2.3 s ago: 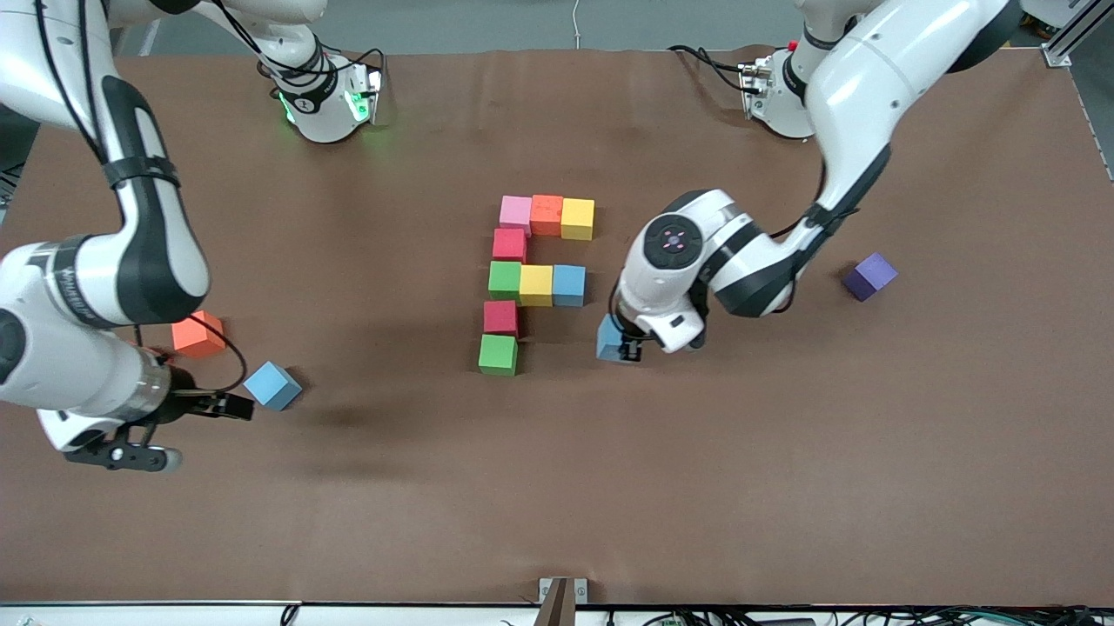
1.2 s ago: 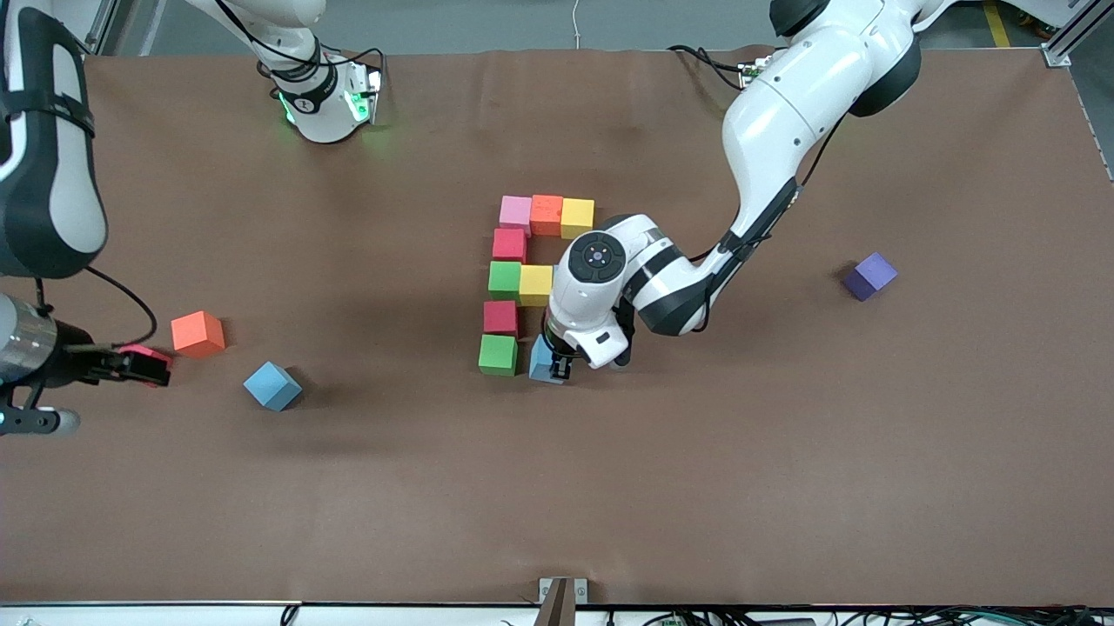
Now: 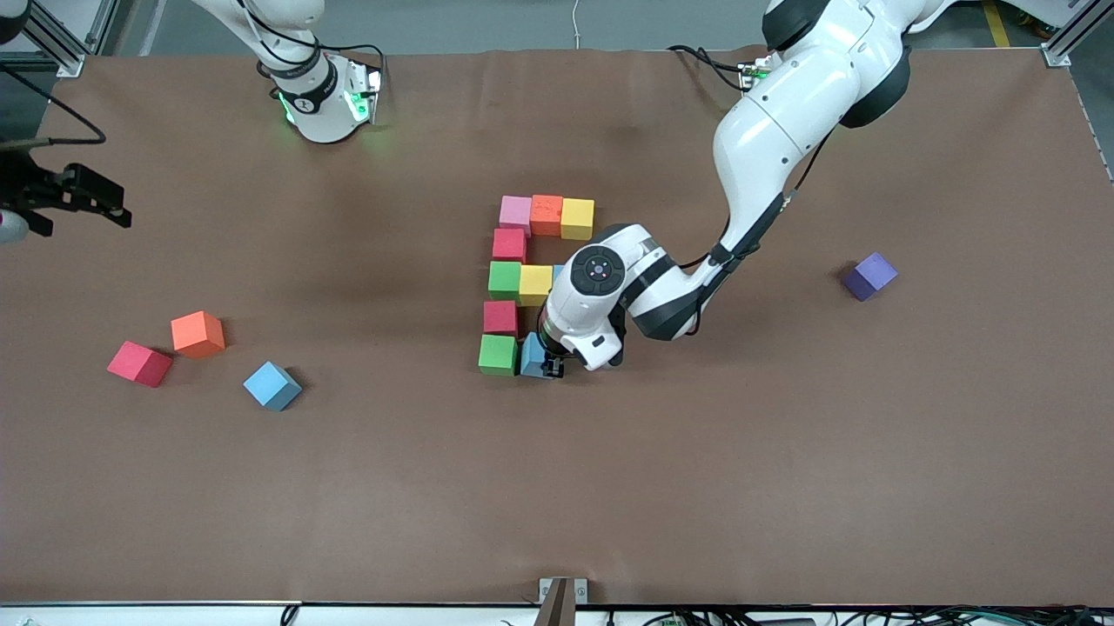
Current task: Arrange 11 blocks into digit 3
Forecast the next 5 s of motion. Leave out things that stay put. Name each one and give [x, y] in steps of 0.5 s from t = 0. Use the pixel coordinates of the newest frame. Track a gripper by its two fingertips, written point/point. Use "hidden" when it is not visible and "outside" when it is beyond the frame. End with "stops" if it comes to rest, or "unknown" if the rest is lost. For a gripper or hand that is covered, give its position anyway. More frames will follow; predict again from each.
robot's left gripper: [546, 367]/[549, 343] [546, 365]/[547, 341] [547, 367]/[549, 343] [546, 367]/[547, 343] [545, 369]/[547, 345] [545, 371]/[547, 346] [542, 370]/[544, 344] [544, 378]/[547, 338] [540, 384]/[543, 339] [570, 394]/[575, 346] [660, 373]/[671, 327]
robot's right gripper: [56, 230]/[128, 222] [57, 222]/[130, 214] [55, 222]/[126, 214] [50, 222]/[120, 215] [35, 233]/[109, 226] [39, 250]/[112, 244] [40, 251]/[114, 245] [40, 251]/[114, 245] [40, 251]/[114, 245] [44, 252]/[118, 245] [49, 258]/[123, 250]

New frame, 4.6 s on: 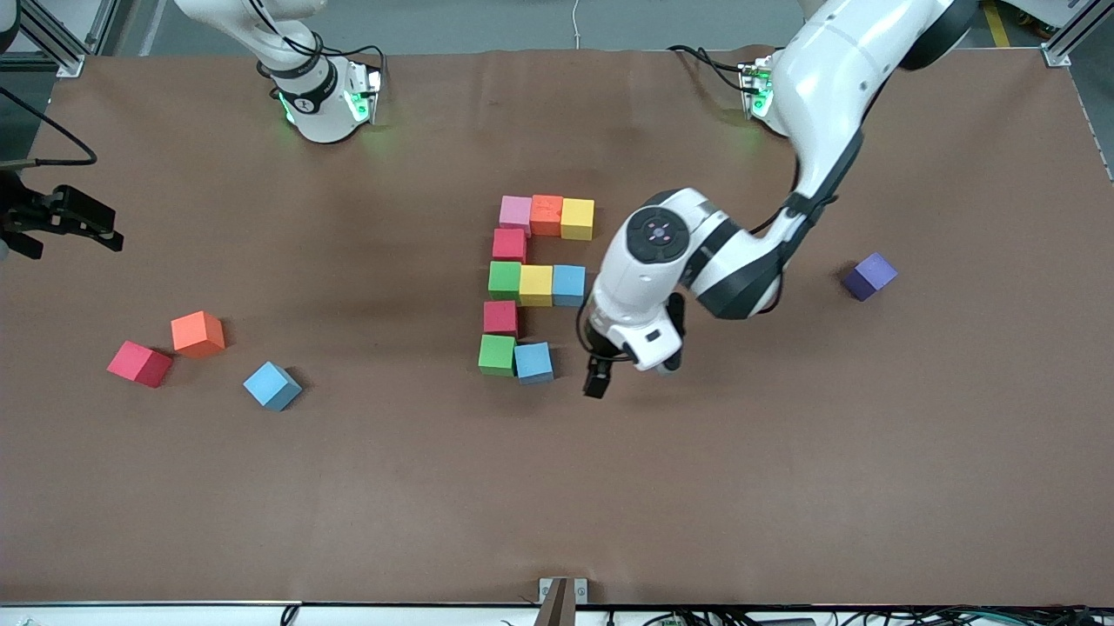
purple block: [869, 277] [869, 277] [869, 277] hidden [869, 277] [869, 277] [869, 277] [869, 277] [871, 290] [838, 327] [739, 362]
robot's left gripper: [587, 390]/[594, 342] [690, 367]/[703, 321] [783, 335]/[802, 293] [866, 319]/[892, 281] [881, 306]/[907, 273] [877, 300]/[902, 269] [872, 296]/[897, 267] [870, 292]/[889, 271] [878, 305]/[894, 287] [851, 344]/[863, 320] [744, 385]/[749, 356]

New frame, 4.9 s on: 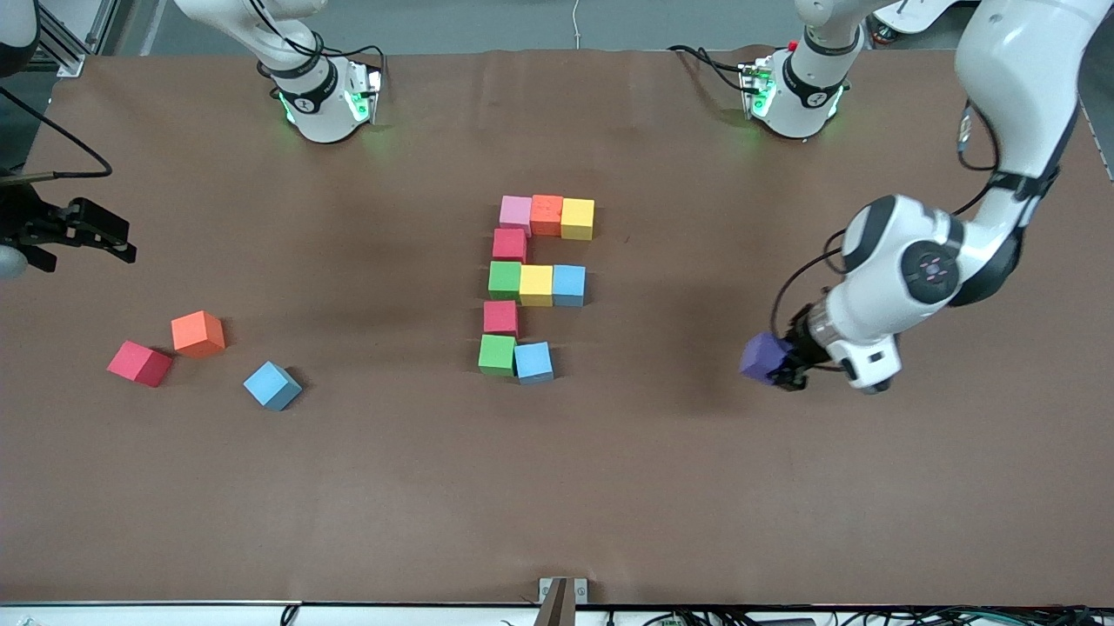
purple block: [764, 358] [667, 372] [602, 372] [580, 358] [572, 355] [567, 356] [566, 362] stops
robot's left gripper: [772, 378]/[779, 350] [676, 392]/[678, 362] [613, 386]/[611, 358] [585, 368]/[583, 342] [586, 372]/[584, 345] [577, 369]/[578, 343] [574, 374]/[575, 348] [572, 378]/[573, 353] [571, 382]/[572, 346] [571, 393]/[571, 349] [660, 426]/[657, 373]

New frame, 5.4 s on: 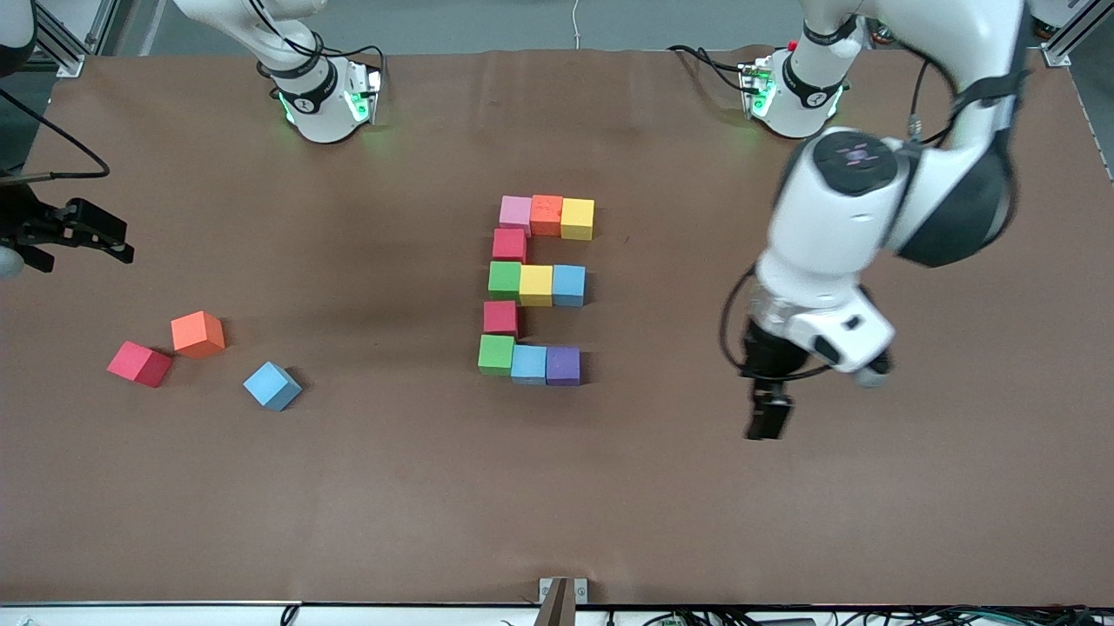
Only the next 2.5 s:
robot's left gripper: [752, 437]/[746, 379] [886, 432]/[884, 373] [956, 376]/[980, 329] [955, 304]/[1015, 282] [969, 258]/[1043, 253] [949, 233]/[1026, 234]

